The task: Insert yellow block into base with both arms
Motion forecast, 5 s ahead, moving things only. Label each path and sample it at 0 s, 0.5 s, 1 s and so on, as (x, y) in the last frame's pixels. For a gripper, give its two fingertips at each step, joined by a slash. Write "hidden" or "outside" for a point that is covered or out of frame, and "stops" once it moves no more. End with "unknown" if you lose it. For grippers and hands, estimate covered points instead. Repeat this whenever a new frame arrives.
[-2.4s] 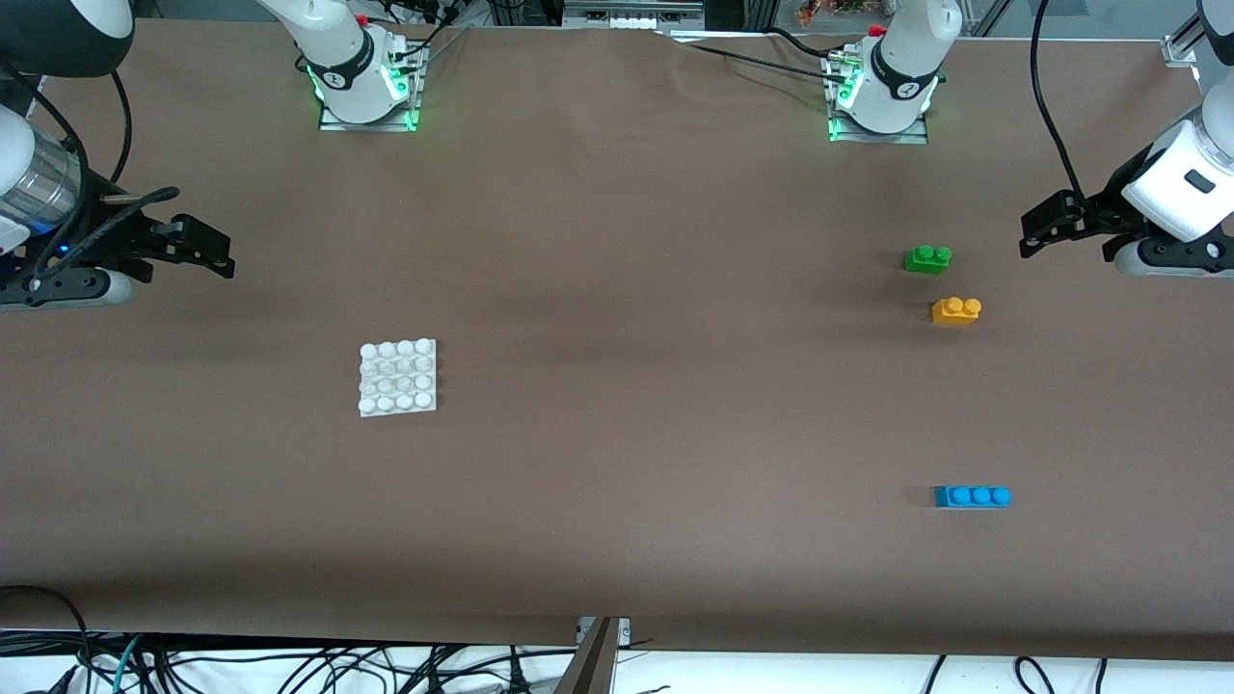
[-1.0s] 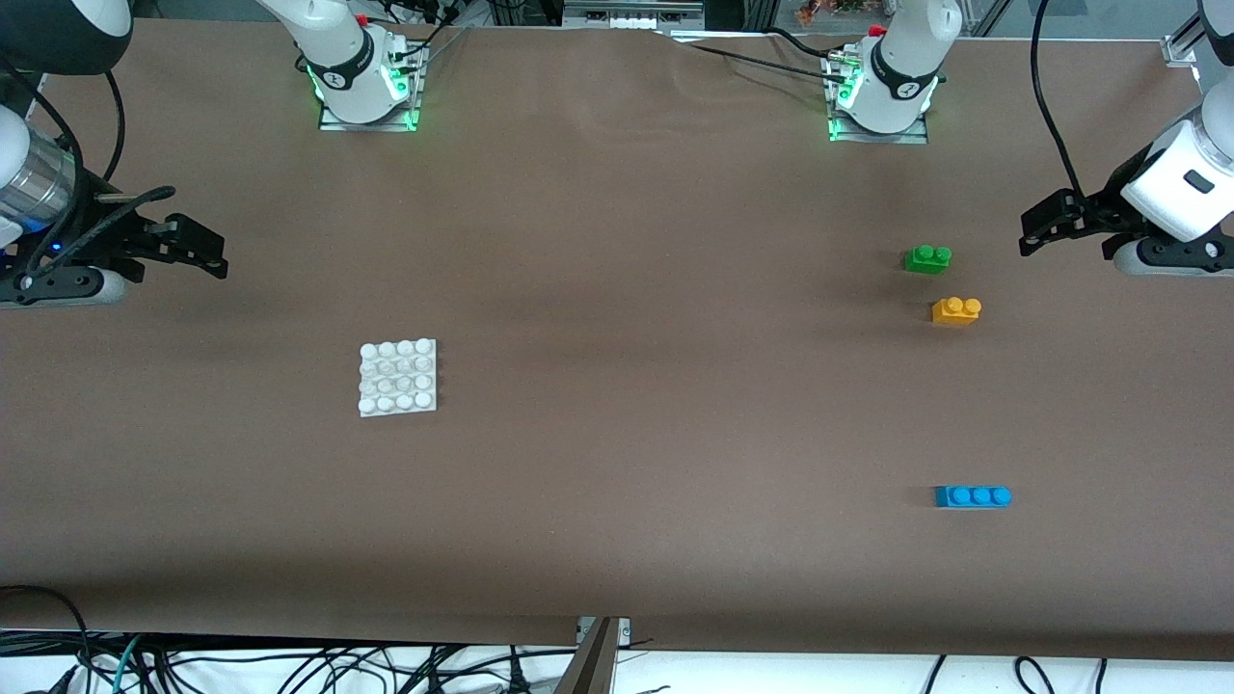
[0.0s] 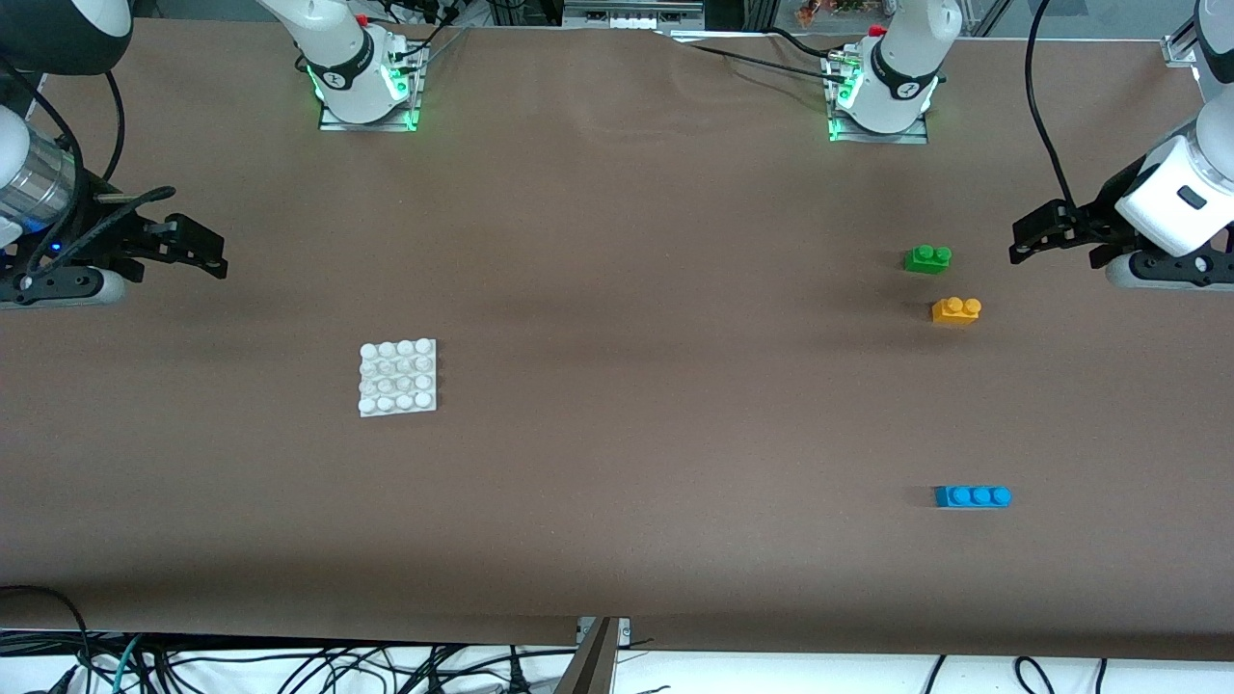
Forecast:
robot's right gripper: (146, 275)/(221, 272) (146, 275)/(221, 272) (146, 275)/(221, 272) (145, 275)/(221, 272) (144, 275)/(220, 271) (162, 273)/(235, 269) (228, 310)/(293, 305) (283, 351)/(340, 349) (334, 373)/(386, 371) (345, 377)/(395, 375) (350, 379)/(397, 378)

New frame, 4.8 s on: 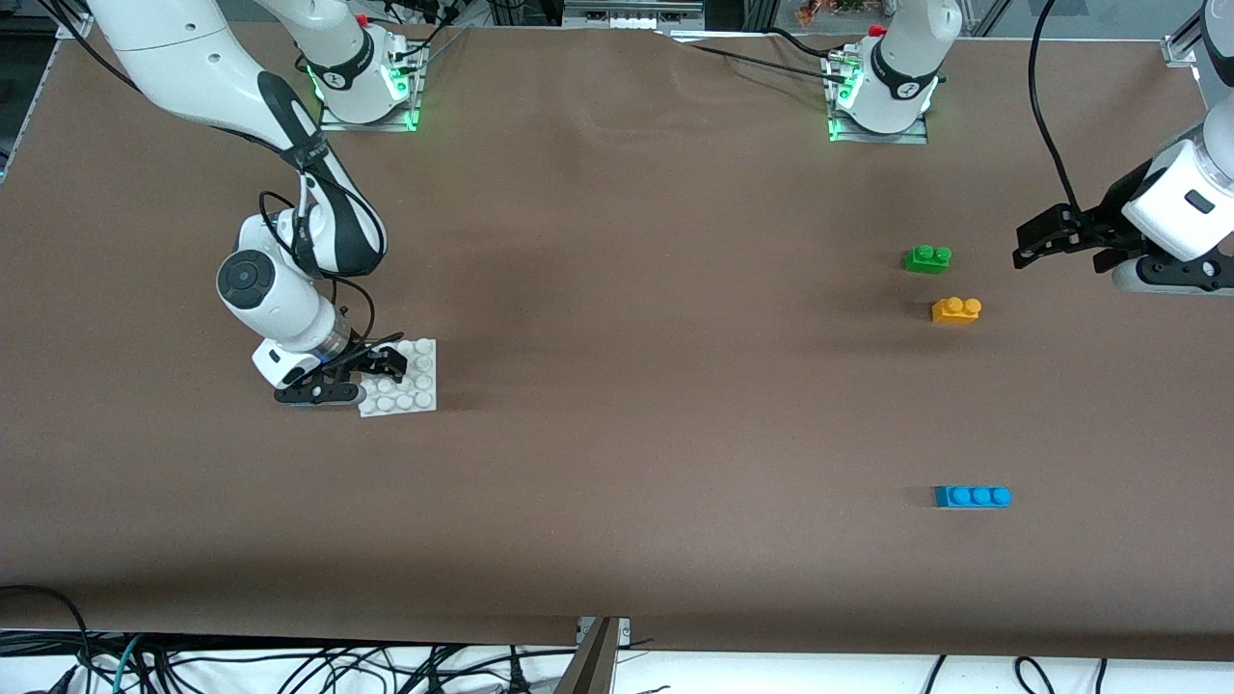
white studded base: (397, 378) (397, 378) (397, 378) (397, 378) (397, 378) (397, 378) (435, 376) (475, 373) (519, 371) (571, 367) (620, 360)
robot's right gripper: (349, 379)/(397, 377) (350, 379)/(397, 378) (352, 382)/(395, 381) (356, 383)/(394, 382) (358, 385)/(395, 384) (361, 386)/(397, 386) (388, 382)/(424, 383) (430, 378)/(465, 380) (481, 374)/(516, 378) (535, 369)/(571, 372) (586, 361)/(621, 365)

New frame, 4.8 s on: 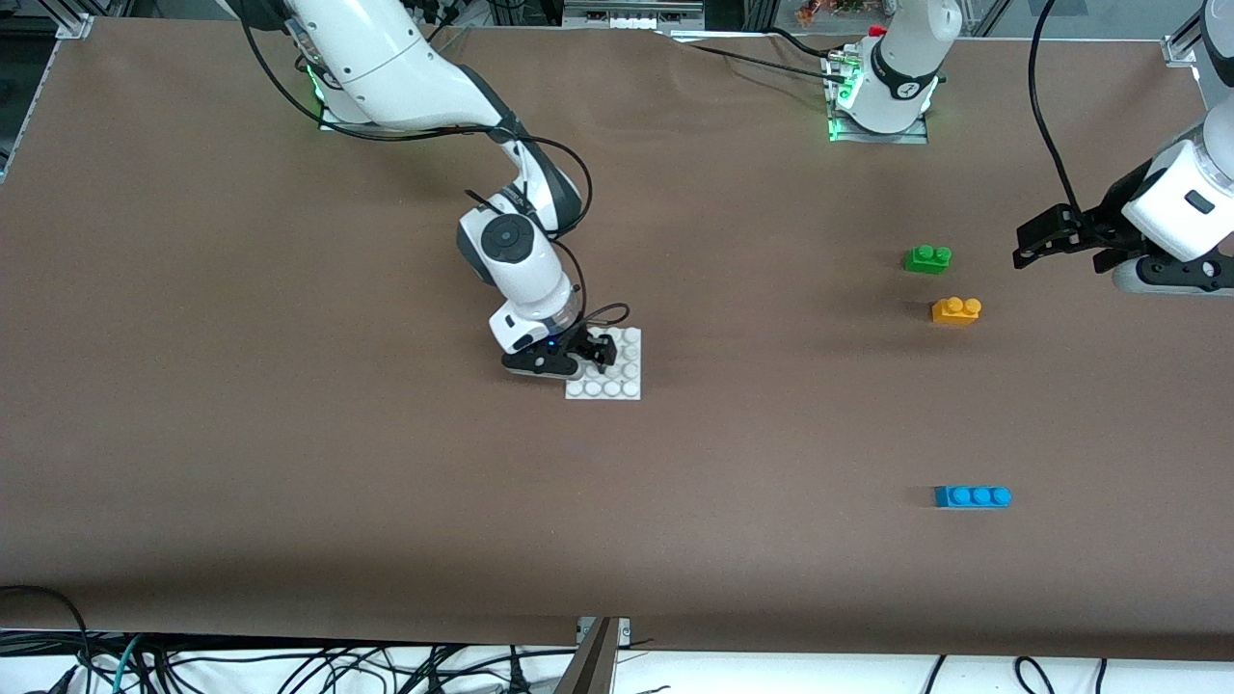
white studded base: (604, 364) (641, 354) (661, 341) stops
robot's left gripper: (1018, 261)/(1092, 264) (1018, 261)/(1092, 264) (1018, 261)/(1092, 264) (1017, 262)/(1090, 265) (1010, 269)/(1081, 272) (1005, 273)/(1076, 276) (1000, 278)/(1070, 281) (1005, 279)/(1075, 281) (1021, 293)/(1090, 293) (1018, 322)/(1085, 320) (995, 340)/(1056, 337)
robot's right gripper: (568, 364)/(603, 368) (609, 354)/(644, 357) (626, 343)/(662, 345) (625, 343)/(663, 346) (592, 352)/(641, 361) (486, 367)/(542, 378) (368, 357)/(433, 364) (272, 322)/(338, 325) (225, 306)/(289, 309) (202, 283)/(269, 285) (196, 281)/(263, 284)

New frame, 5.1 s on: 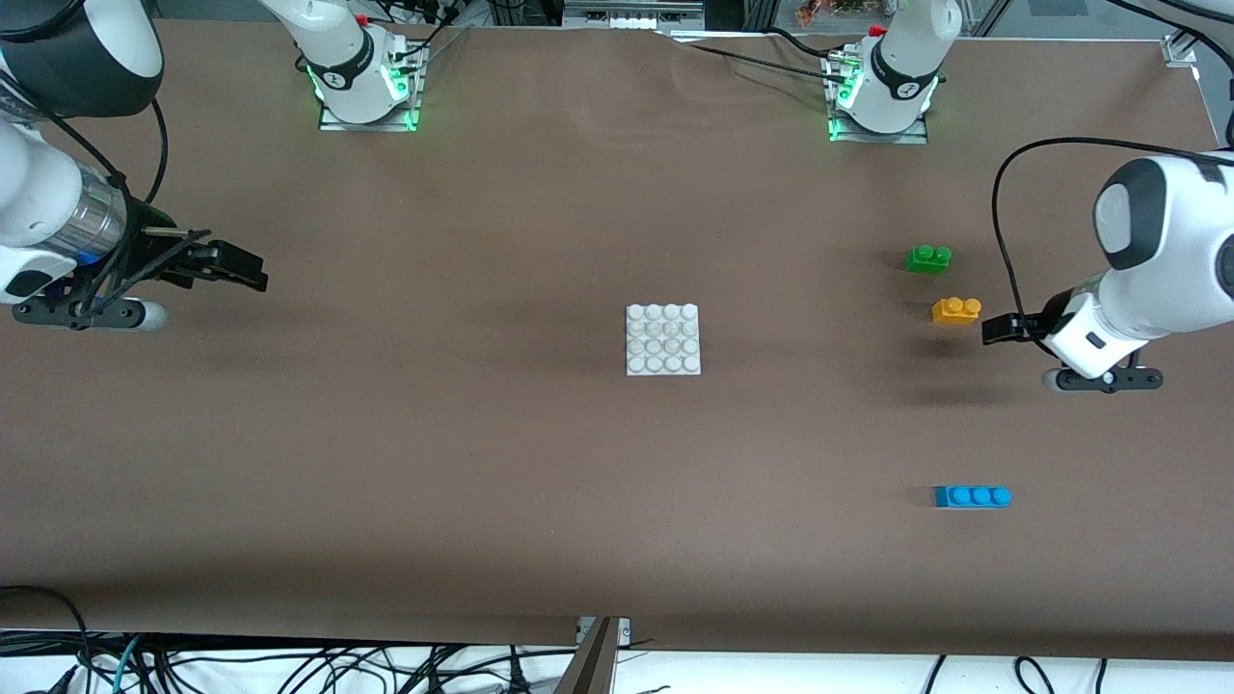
yellow block: (956, 310) (956, 310) (956, 310) (956, 310) (956, 310) (956, 310) (944, 306) (878, 300) (800, 297) hidden hidden
robot's left gripper: (986, 338)/(1045, 337) (966, 319)/(1019, 323) (944, 312)/(994, 317) (941, 308)/(990, 313) (942, 308)/(983, 312) (945, 310)/(976, 313) (960, 302)/(996, 307) (862, 297)/(901, 298) (744, 294)/(782, 296) (671, 295)/(707, 301) (640, 322)/(673, 325)
robot's right gripper: (195, 282)/(261, 284) (192, 282)/(260, 285) (188, 284)/(257, 287) (175, 285)/(245, 289) (166, 286)/(239, 290) stops

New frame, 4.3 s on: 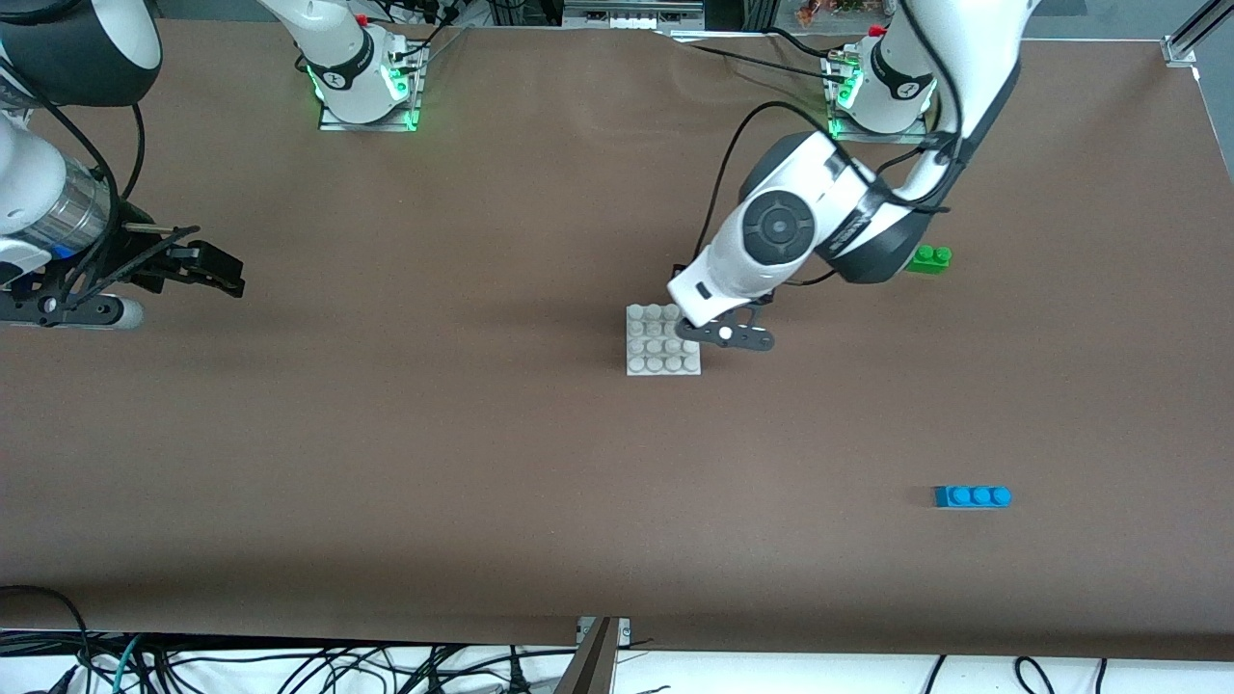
robot's left gripper: (691, 292)/(727, 298) (644, 317)/(678, 320) (642, 325)/(676, 327) (648, 321)/(681, 322) (646, 319)/(679, 321) (650, 323)/(683, 325) (651, 324)/(703, 325) (723, 300)/(787, 295) (848, 326)/(920, 310) (986, 320)/(1062, 312) (996, 287)/(1071, 286)

